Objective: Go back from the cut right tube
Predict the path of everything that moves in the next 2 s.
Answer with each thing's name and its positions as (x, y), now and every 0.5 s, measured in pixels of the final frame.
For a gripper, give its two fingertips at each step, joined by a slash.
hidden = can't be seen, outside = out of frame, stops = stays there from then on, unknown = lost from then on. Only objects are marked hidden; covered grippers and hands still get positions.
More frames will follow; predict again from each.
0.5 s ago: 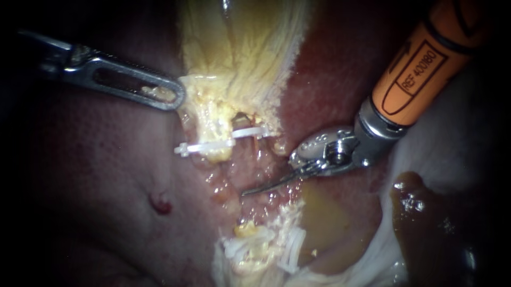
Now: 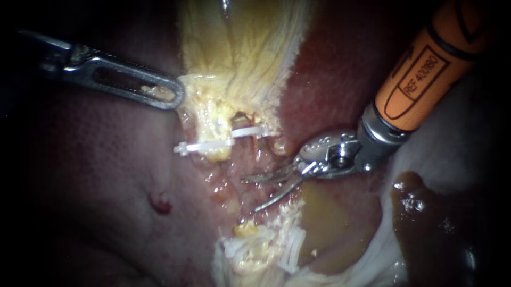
yellow gallbladder with clipped tubes: (237, 65) (237, 65) (237, 65) (246, 68) (255, 70)
left gripper (fenestrated forceps): (184, 94)/(181, 99) (184, 93)/(181, 98) (184, 92)/(181, 97) (212, 103)/(209, 108) (240, 114)/(237, 120)
right gripper (curved scissors): (242, 180)/(252, 211) (251, 175)/(260, 210) (315, 143)/(315, 189) (319, 143)/(320, 189) (323, 143)/(326, 188)

